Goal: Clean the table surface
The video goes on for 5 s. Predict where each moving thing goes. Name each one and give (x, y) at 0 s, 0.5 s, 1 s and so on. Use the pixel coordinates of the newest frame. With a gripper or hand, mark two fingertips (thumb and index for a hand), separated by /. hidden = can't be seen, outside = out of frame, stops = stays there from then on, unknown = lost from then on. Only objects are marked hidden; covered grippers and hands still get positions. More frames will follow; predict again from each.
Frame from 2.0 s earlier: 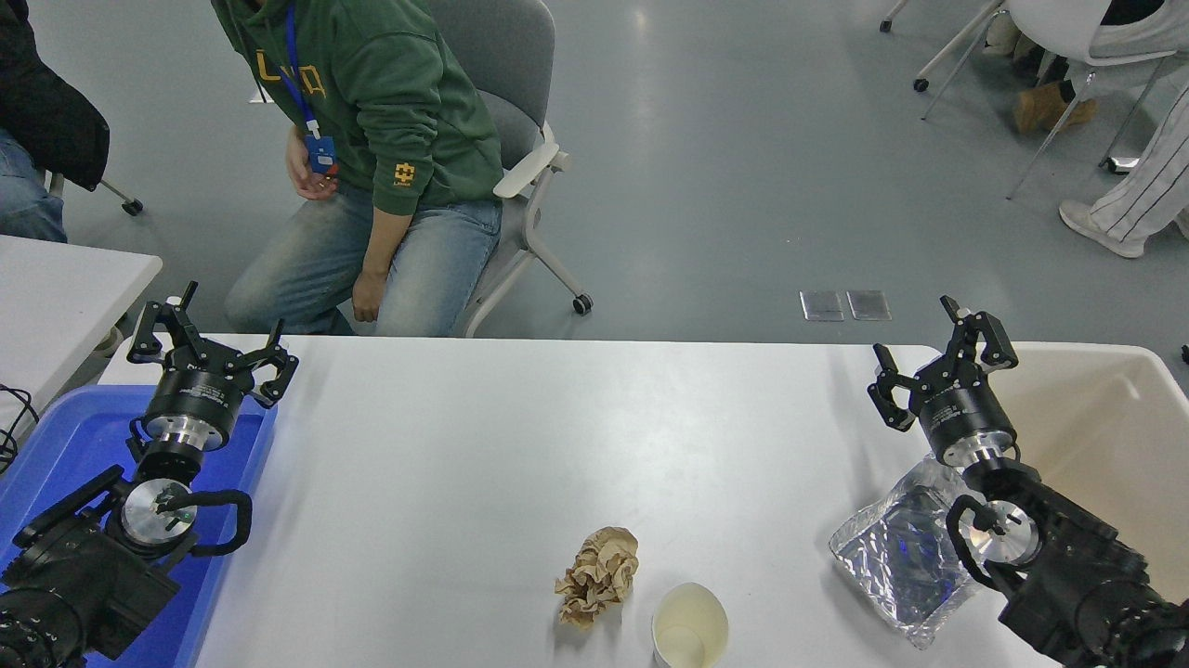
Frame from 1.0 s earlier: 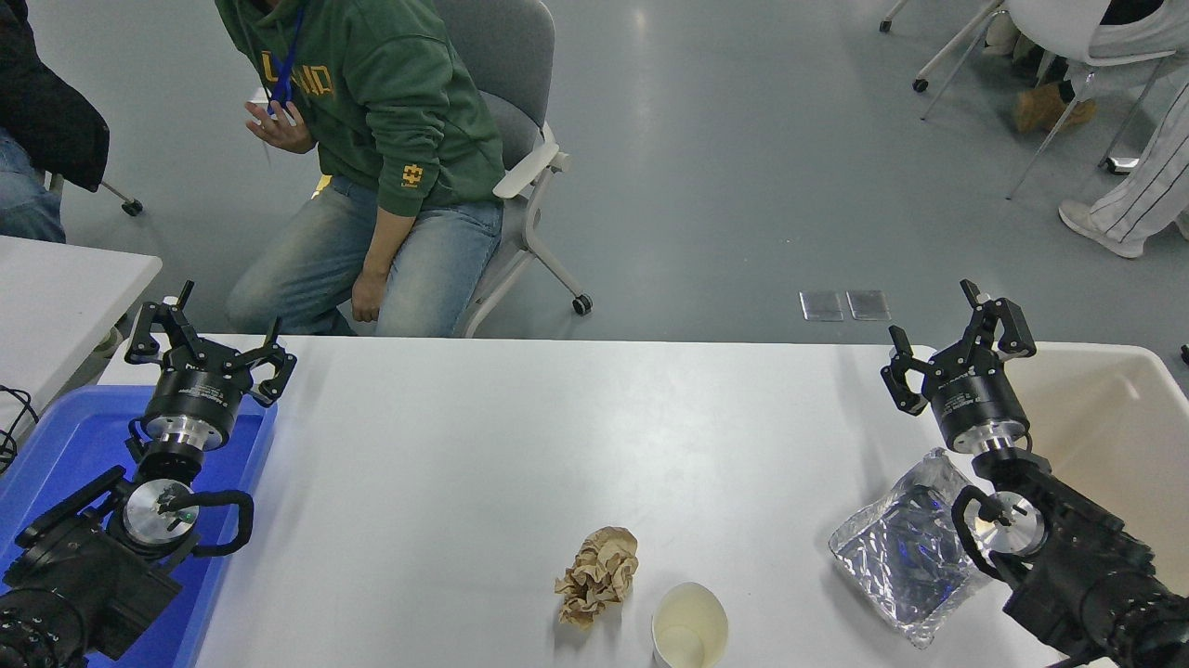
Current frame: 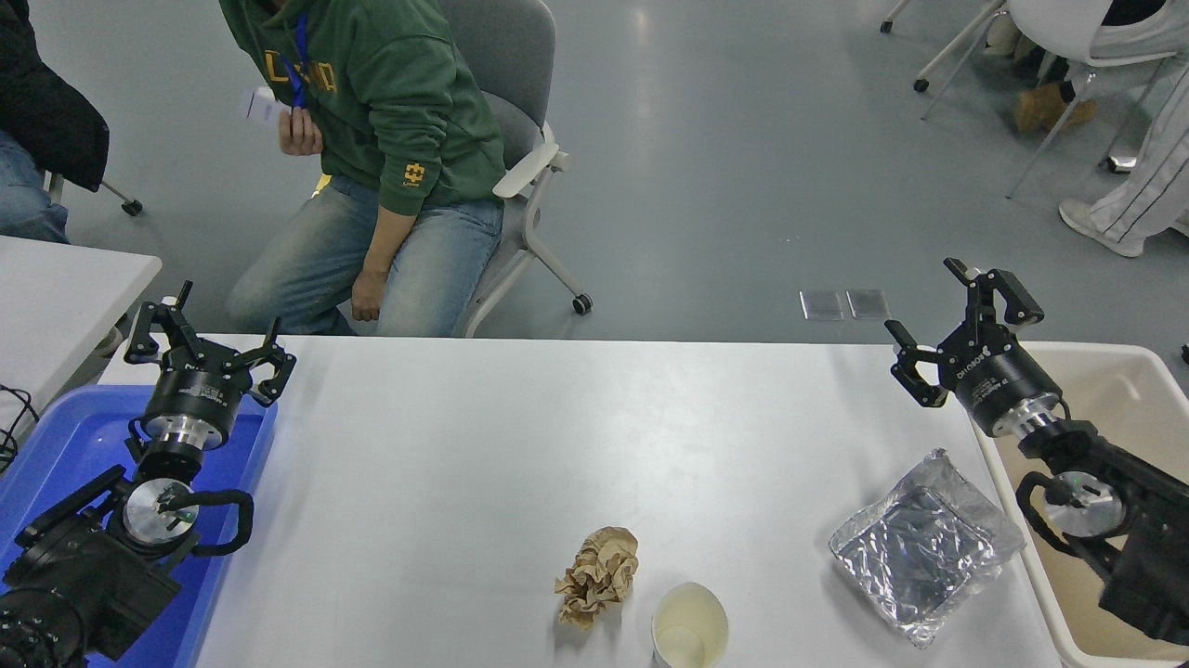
white paper cup: (689, 631) (689, 631) (689, 631) (689, 631) (689, 631) (689, 631) (689, 631) (688, 631) (677, 625) (674, 613) (702, 537)
human hand on the left: (297, 108)/(284, 115) (307, 133)/(318, 144) (304, 131)/(319, 143) (317, 135)/(329, 150) (322, 134)/(333, 148) (299, 131)/(307, 144) stops
robot's right gripper: (947, 252)/(890, 310) (855, 274)/(824, 347) (739, 376)/(754, 433) (685, 534)/(738, 551) (698, 626)/(765, 634) (685, 610)/(751, 626) (677, 617)/(745, 634) (682, 637)/(720, 645) (696, 624)/(696, 624) (695, 615)/(695, 615) (730, 537)/(730, 537)

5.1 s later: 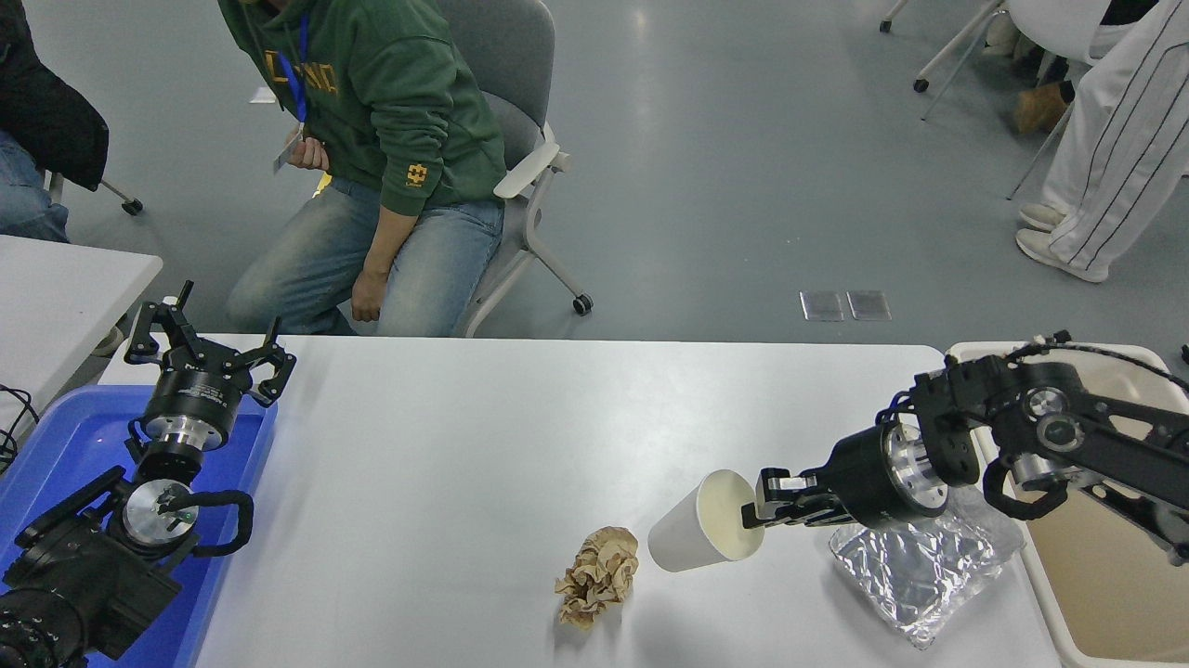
white paper cup: (708, 523) (748, 442) (805, 365) (855, 310) (919, 281) (987, 277) (1077, 321) (1122, 388) (1140, 445) (1148, 473) (1117, 505)
robot's right gripper: (732, 523)/(732, 523) (766, 447)/(766, 447) (831, 366)/(831, 366) (878, 313)/(878, 313) (948, 282)/(948, 282) (1021, 279)/(1021, 279) (1110, 321)/(1110, 321) (1157, 402)/(1157, 402) (1181, 457)/(1181, 457) (1180, 479)/(1180, 479) (1146, 468)/outside

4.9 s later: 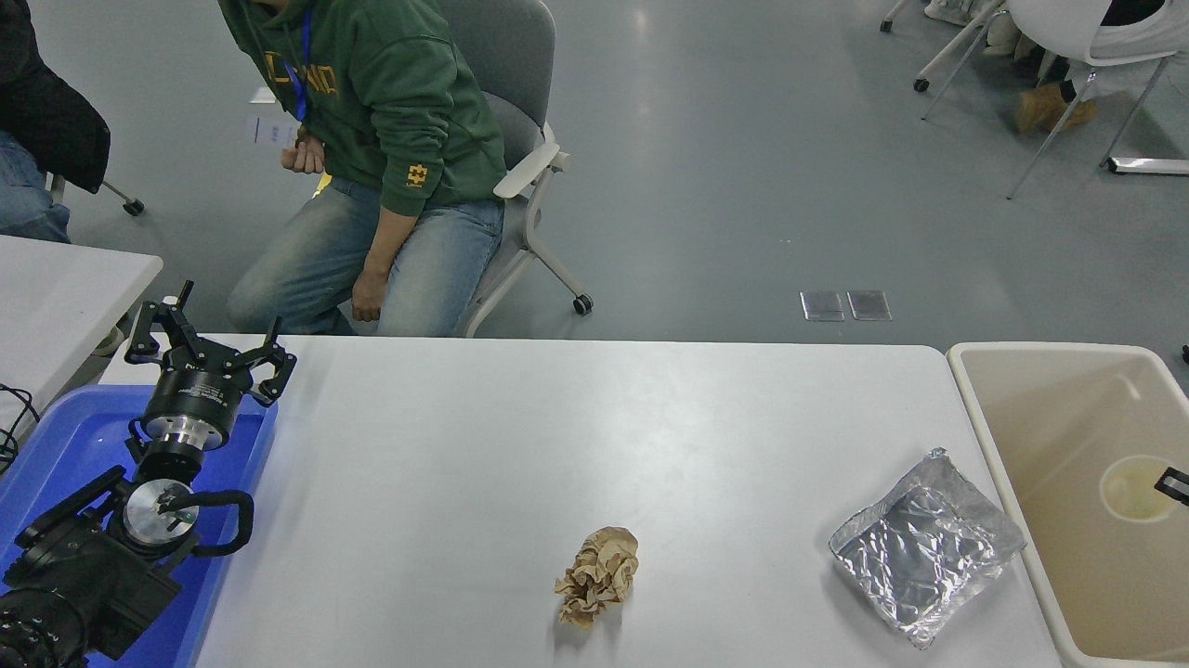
white paper cup: (1135, 490) (1045, 567) hidden hidden hidden hidden hidden hidden hidden hidden hidden
human hand on the left: (301, 135)/(295, 150) (301, 137)/(299, 152) (303, 137)/(303, 152) (303, 136)/(299, 151) (299, 134)/(292, 148) (299, 133)/(294, 148) (299, 128)/(293, 145) (295, 129)/(288, 146) (307, 138)/(308, 159) (299, 131)/(296, 148) (288, 115)/(279, 127)
robot's right gripper: (1145, 469)/outside (1153, 457)/outside (1186, 412)/outside outside (1156, 262)/(1135, 333) (1011, 220)/(952, 286) (908, 232)/(843, 292) (931, 245)/(864, 294) (913, 247)/(851, 296) (923, 232)/(865, 291) (896, 285)/(873, 358)

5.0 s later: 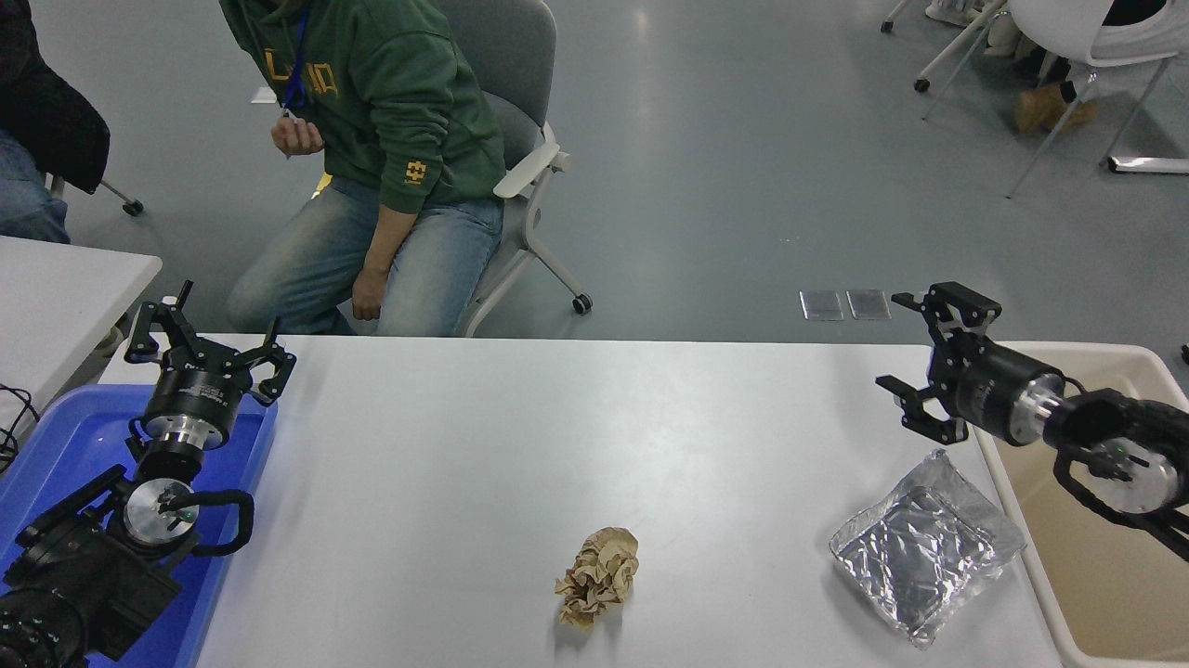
aluminium foil tray: (925, 547) (925, 547) (925, 547) (925, 547) (925, 547) (925, 547) (920, 544) (932, 547) (959, 530) (986, 489) (1021, 427)
human hand on the left: (288, 115)/(279, 126) (308, 80)/(293, 73) (297, 120)/(290, 129) (302, 131)/(301, 144) (316, 130)/(323, 147) (290, 101)/(272, 112) (279, 102)/(251, 110) (305, 122)/(304, 137) (303, 123)/(297, 133) (302, 131)/(303, 143) (310, 130)/(315, 146)
robot's right gripper: (896, 286)/(875, 359) (973, 367)/(982, 447) (1008, 495)/(1060, 567) (970, 542)/(1033, 606) (940, 530)/(991, 597) (923, 546)/(954, 589) (938, 577)/(940, 578) (951, 586)/(951, 586) (984, 571)/(984, 571) (1003, 536)/(1003, 536) (1037, 466)/(1037, 466)

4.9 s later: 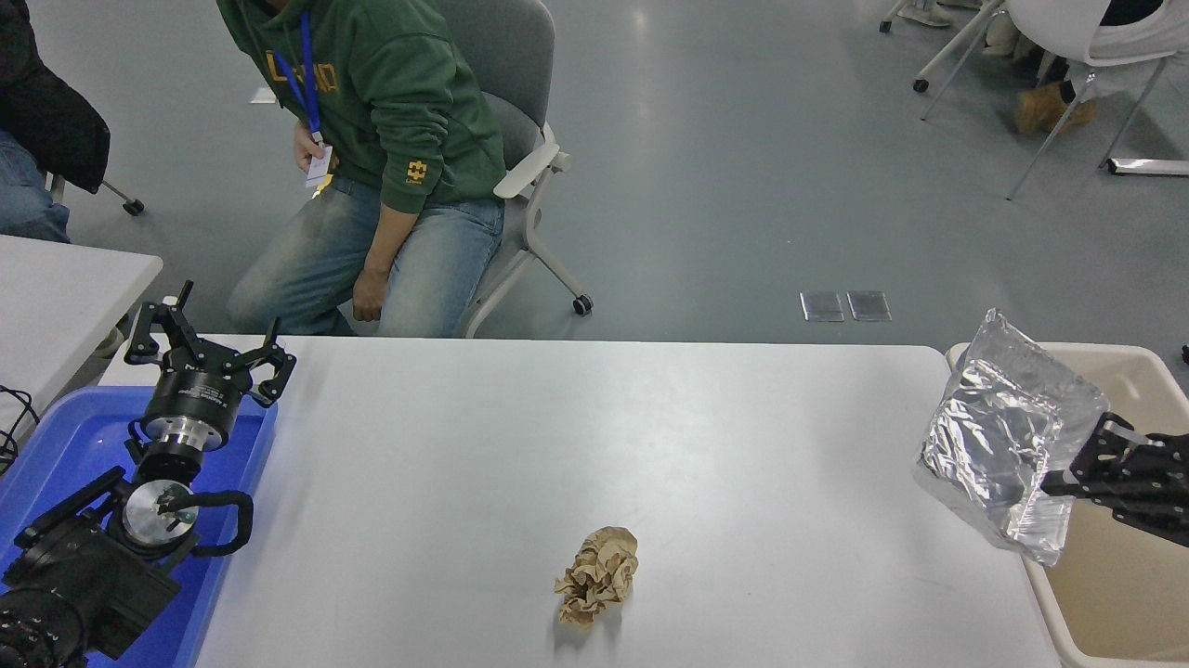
aluminium foil tray: (1014, 436) (1049, 390) (1067, 365) (1089, 353) (1085, 368) (1084, 386) (1098, 416) (1118, 434) (1133, 447) (1136, 453) (1137, 466)
human hand on the left: (310, 132)/(316, 148) (310, 123)/(312, 136) (307, 130)/(307, 143) (304, 135)/(298, 146) (303, 133)/(297, 144) (303, 131)/(298, 144) (305, 135)/(307, 154) (297, 135)/(289, 151) (304, 132)/(304, 147) (309, 130)/(316, 145) (301, 130)/(303, 145)
robot's right gripper: (1029, 482)/(1029, 482) (1067, 432)/(1067, 432) (1087, 404)/(1087, 404) (1109, 393)/(1109, 393) (1100, 411)/(1100, 411) (1098, 425)/(1098, 425) (1111, 461)/(1111, 461) (1147, 490)/(1147, 490) (1173, 484)/(1173, 484) (1173, 490)/(1173, 490) (1180, 503)/(1181, 504)

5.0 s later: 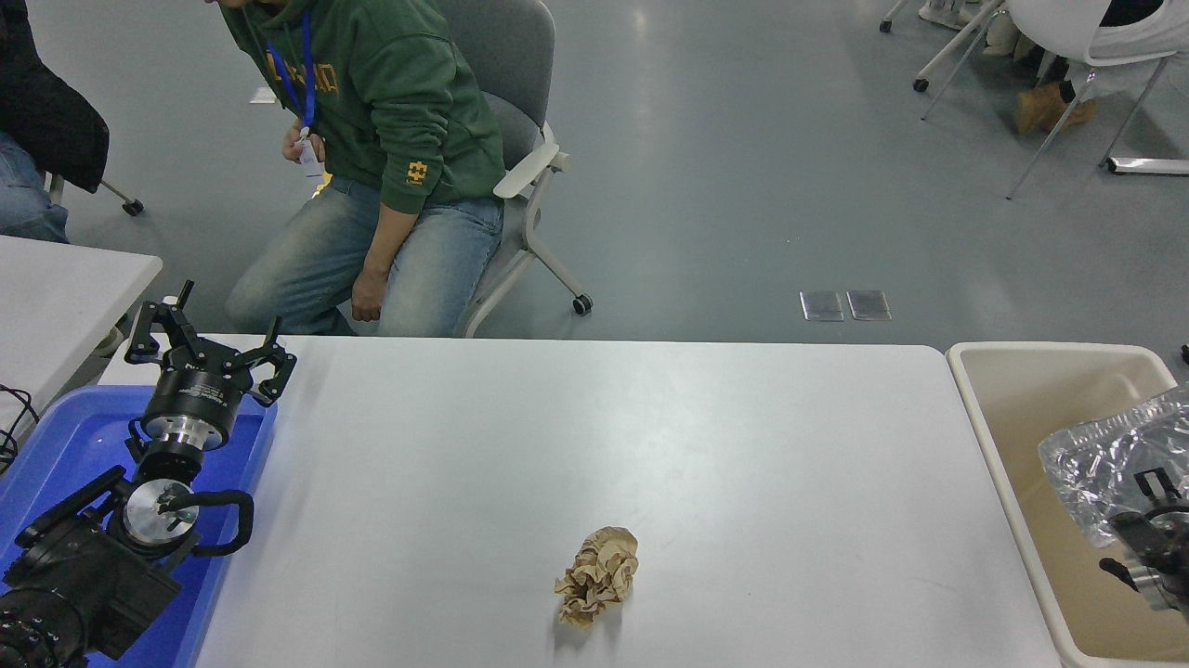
human hand on the left: (301, 130)/(303, 145) (300, 136)/(301, 151) (305, 139)/(310, 158) (313, 136)/(323, 155) (308, 135)/(313, 151) (304, 135)/(307, 152) (303, 137)/(307, 152) (305, 135)/(309, 152) (307, 135)/(310, 152) (306, 135)/(309, 151) (284, 122)/(273, 130)
robot's right gripper: (1180, 503)/(1180, 503) (1170, 477)/outside outside outside outside (1142, 376)/(1146, 449) (1089, 293)/(1064, 362) (987, 265)/(951, 332) (944, 289)/(900, 348) (922, 303)/(876, 357) (926, 304)/(878, 357)

